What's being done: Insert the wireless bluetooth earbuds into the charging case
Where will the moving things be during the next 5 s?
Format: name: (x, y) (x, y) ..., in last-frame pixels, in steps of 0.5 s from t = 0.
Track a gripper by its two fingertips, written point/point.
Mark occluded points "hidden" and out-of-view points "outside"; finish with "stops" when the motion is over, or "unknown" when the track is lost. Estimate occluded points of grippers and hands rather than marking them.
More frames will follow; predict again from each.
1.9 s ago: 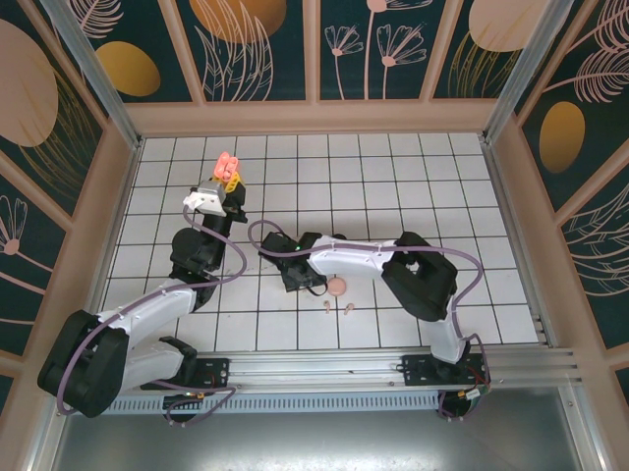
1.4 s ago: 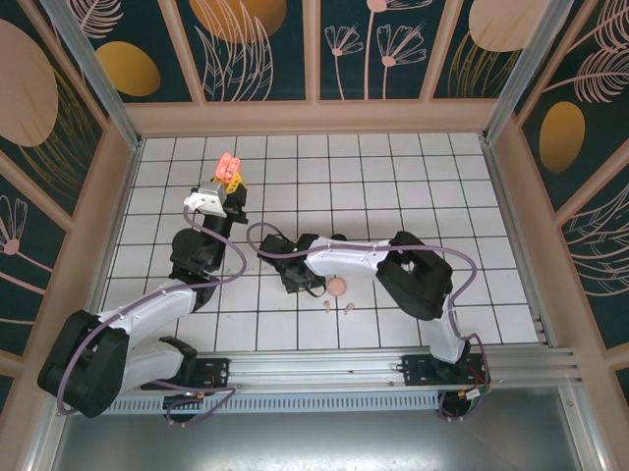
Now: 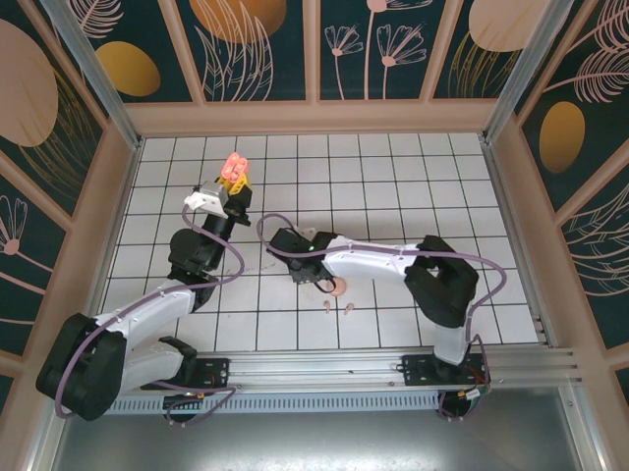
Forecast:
pink charging case: (234, 167) (252, 177) (273, 180) (284, 178) (286, 178) (288, 178) stops
robot's left gripper: (236, 172)/(244, 174) (250, 178)/(257, 181) (275, 192)/(280, 196) (287, 181)/(292, 186) stops
robot's right gripper: (306, 269)/(314, 267) (317, 199)/(325, 198) (300, 157)/(309, 155) (293, 162)/(301, 159) (293, 163)/(301, 160) (295, 164)/(303, 161) (297, 168)/(304, 166) (294, 171)/(301, 167) (290, 176)/(298, 171) (292, 176)/(304, 169) (295, 176)/(310, 169)

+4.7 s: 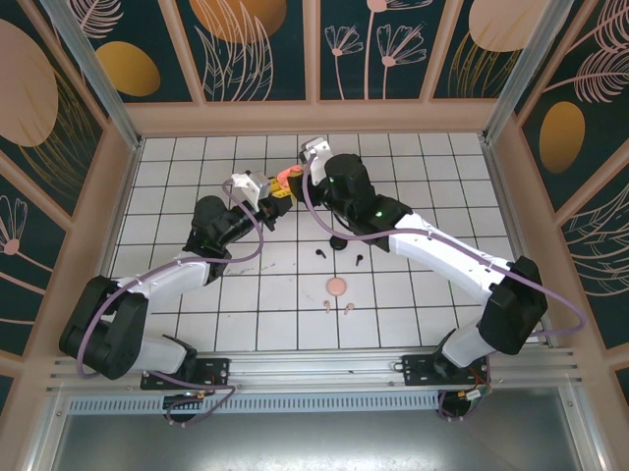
robot's right gripper: (293, 175)/(306, 168) (297, 178)/(312, 170) (293, 183)/(312, 172) (293, 169)/(315, 159) (316, 141)/(332, 138) (331, 152)/(331, 152) (319, 162)/(319, 162) (315, 165)/(315, 165) stops

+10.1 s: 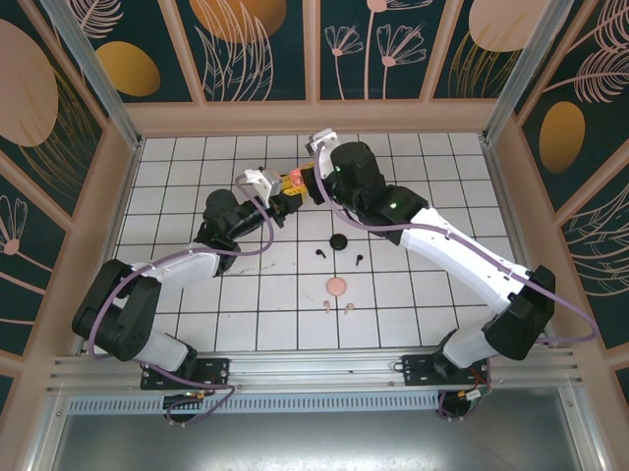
robot's right gripper: (307, 168)/(312, 166) (312, 165)/(317, 162) (313, 167)/(318, 164) (312, 168)/(317, 165) (312, 173)/(316, 170) (309, 174)/(315, 170) (308, 175)/(318, 168) (310, 176)/(323, 167) (311, 180)/(326, 170) (312, 181)/(328, 172) (313, 186)/(330, 175)

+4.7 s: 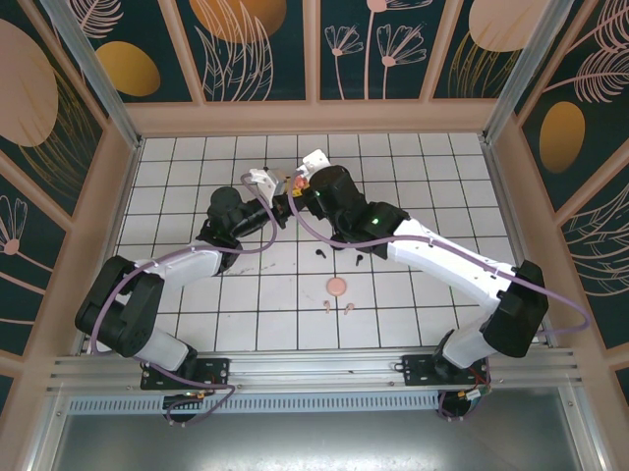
robot's right gripper: (313, 185)/(329, 174) (312, 186)/(332, 174) (328, 149)/(354, 141) (344, 150)/(363, 149) (329, 175)/(344, 180) (323, 171)/(338, 171) (321, 172)/(334, 171) (320, 174)/(331, 173) (318, 174)/(328, 173) stops

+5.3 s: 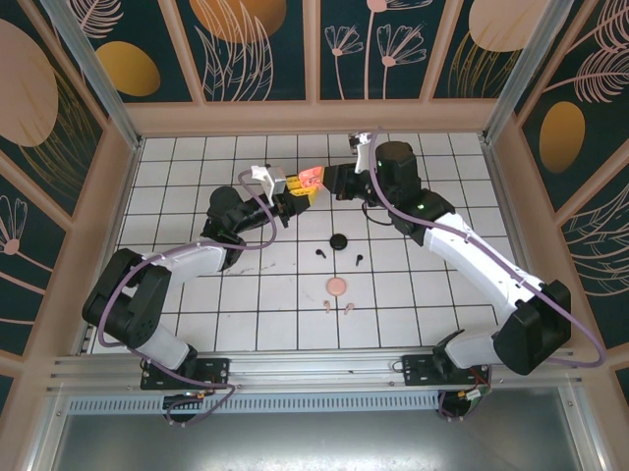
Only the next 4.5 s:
robot's right gripper: (322, 172)/(326, 171) (328, 162)/(331, 161) (331, 168)/(334, 166) (330, 173)/(333, 171) (328, 177)/(331, 175) (328, 178)/(331, 177) (324, 182)/(326, 180) (322, 183)/(325, 181) (322, 185)/(325, 183) (319, 188)/(325, 182)

